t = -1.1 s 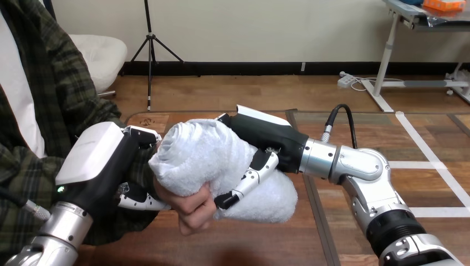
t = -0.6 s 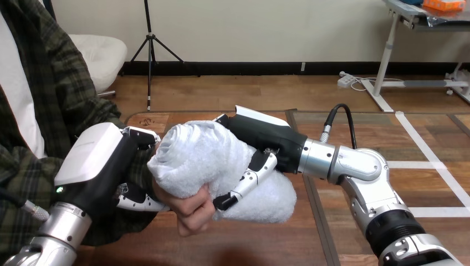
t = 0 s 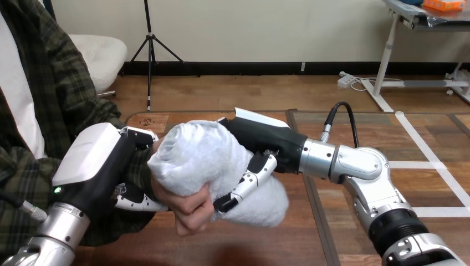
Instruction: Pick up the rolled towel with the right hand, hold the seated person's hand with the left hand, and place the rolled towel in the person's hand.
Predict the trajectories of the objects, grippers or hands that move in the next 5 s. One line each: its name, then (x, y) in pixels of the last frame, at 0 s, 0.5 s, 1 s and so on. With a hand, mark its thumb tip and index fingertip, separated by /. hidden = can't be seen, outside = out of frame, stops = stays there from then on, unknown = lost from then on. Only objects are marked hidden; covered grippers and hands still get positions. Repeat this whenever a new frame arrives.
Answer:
white rolled towel: (217, 174) (219, 170) (221, 164) (221, 162) (221, 162) (222, 162) (223, 162) (226, 162) (236, 169) (249, 174) (257, 168)
left robot hand: (175, 206)/(159, 143) (176, 205)/(159, 140) (178, 204)/(158, 137) (180, 204)/(159, 137) (181, 204)/(159, 137) (181, 204)/(160, 137) (184, 205)/(164, 137) (189, 208)/(170, 135) (204, 219)/(184, 131) (215, 228)/(184, 121) (227, 237)/(188, 122)
right robot hand: (214, 206)/(196, 134) (218, 201)/(202, 132) (220, 185)/(198, 120) (230, 168)/(190, 93) (244, 155)/(204, 79) (261, 152)/(222, 76) (274, 153)/(236, 79) (286, 155)/(250, 83) (293, 164)/(257, 94) (296, 172)/(260, 106) (302, 180)/(264, 117)
human hand on the right: (170, 135)/(208, 184) (171, 130)/(210, 178) (172, 126)/(213, 170) (173, 126)/(217, 172) (175, 125)/(219, 170) (175, 125)/(220, 171) (180, 125)/(222, 171) (188, 128)/(228, 176) (207, 143)/(250, 198) (234, 161)/(272, 203) (248, 156)/(286, 197)

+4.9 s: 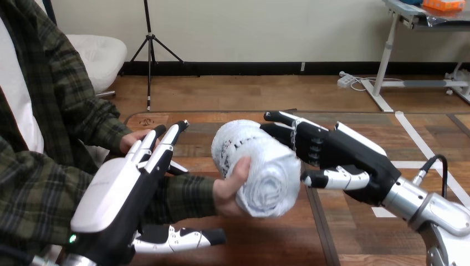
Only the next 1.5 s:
white rolled towel: (256, 167) (261, 172) (272, 190) (275, 203)
left robot hand: (225, 236)/(188, 123) (231, 242)/(188, 121) (242, 253)/(195, 129) (248, 258)/(198, 133)
right robot hand: (301, 179)/(264, 115) (304, 184)/(267, 122) (311, 195)/(269, 134) (311, 202)/(270, 140)
human hand on the right: (247, 157)/(284, 196) (252, 150)/(293, 199) (258, 163)/(301, 219) (254, 173)/(303, 231)
human hand on the left: (145, 153)/(159, 150) (145, 154)/(159, 151) (145, 156)/(158, 152) (145, 157)/(148, 164)

